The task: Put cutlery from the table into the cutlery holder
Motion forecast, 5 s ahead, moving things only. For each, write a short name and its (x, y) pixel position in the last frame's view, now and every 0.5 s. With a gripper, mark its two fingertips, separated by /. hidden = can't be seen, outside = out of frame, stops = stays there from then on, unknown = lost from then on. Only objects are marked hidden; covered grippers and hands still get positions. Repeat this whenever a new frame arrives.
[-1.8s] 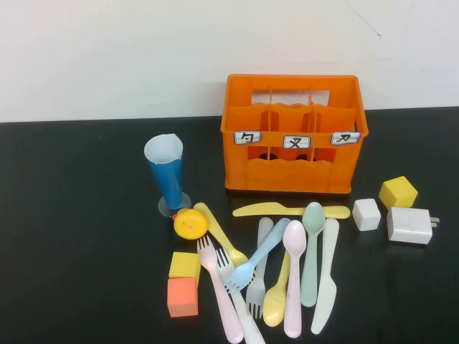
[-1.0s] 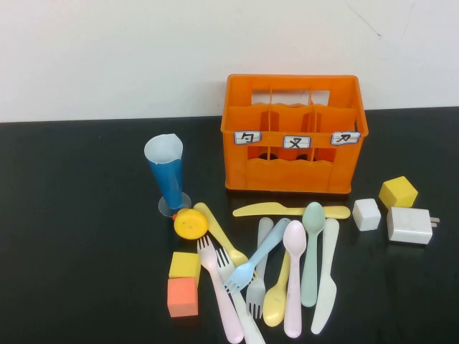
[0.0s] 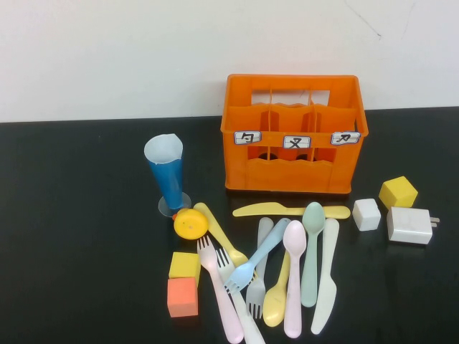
pink spoon: (293, 274) (293, 274) (293, 274) (293, 274) (293, 274) (293, 274) (293, 274) (290, 264) (294, 234) (275, 117) (255, 50)
pink fork: (220, 291) (220, 291) (220, 291) (220, 291) (220, 291) (220, 291) (220, 291) (214, 292) stops
white fork: (240, 301) (240, 301) (240, 301) (240, 301) (240, 301) (240, 301) (240, 301) (231, 302) stops
green spoon: (311, 252) (311, 252) (311, 252) (311, 252) (311, 252) (311, 252) (311, 252) (323, 252) stops
white knife: (326, 277) (326, 277) (326, 277) (326, 277) (326, 277) (326, 277) (326, 277) (336, 279) stops
yellow knife: (291, 211) (291, 211) (291, 211) (291, 211) (291, 211) (291, 211) (291, 211) (295, 198) stops
robot's left gripper: outside outside (27, 309)/(27, 309) (52, 270)/(52, 270) (167, 270)/(167, 270) (275, 256)/(298, 275) (295, 265)/(320, 280) (302, 270)/(312, 275) (314, 242)/(316, 244) (332, 125)/(334, 126) (256, 36)/(258, 37)

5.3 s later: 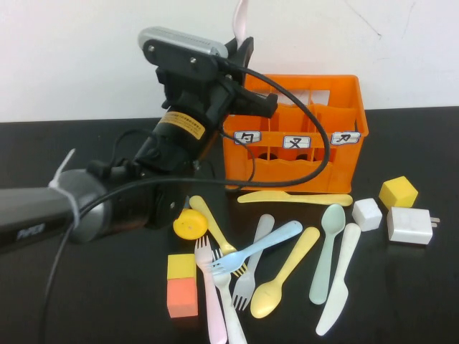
pink spoon: (242, 53) hidden (257, 116) stops
pink fork: (211, 292) (211, 292) (211, 292) (211, 292) (211, 292) (211, 292) (211, 292) (208, 292) (200, 293) (189, 292) (184, 293)
yellow cube: (182, 272) (182, 272) (182, 272) hidden hidden hidden hidden hidden hidden hidden (169, 271)
orange cube: (182, 297) (182, 297) (182, 297) (182, 297) hidden (182, 297) (178, 296) (167, 294) (158, 293) (146, 294) (146, 294)
robot's left gripper: (255, 45)/(257, 45) (260, 68)/(283, 74) (255, 133)/(256, 133) (234, 284)/(234, 284) (225, 313)/(225, 313) (219, 282)/(235, 287) (212, 293)/(236, 298) (210, 297)/(234, 300) (198, 301)/(218, 306) (185, 304)/(203, 308) (188, 305)/(198, 308)

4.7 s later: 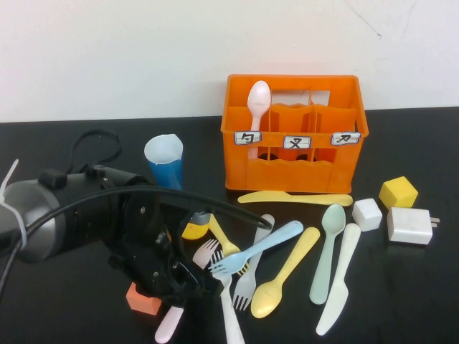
pink fork: (187, 291) (181, 294) (162, 218) (175, 121) (266, 60) (298, 66) (297, 111) (287, 123) stops
robot's left gripper: (188, 309)/(199, 312) (184, 305)/(194, 309) (165, 268)/(175, 272) (166, 141)/(178, 145) (278, 73)/(289, 76) (306, 77)/(315, 81) (300, 90)/(320, 97) (292, 72)/(295, 73) (209, 137)/(209, 137) (88, 201)/(88, 201) outside

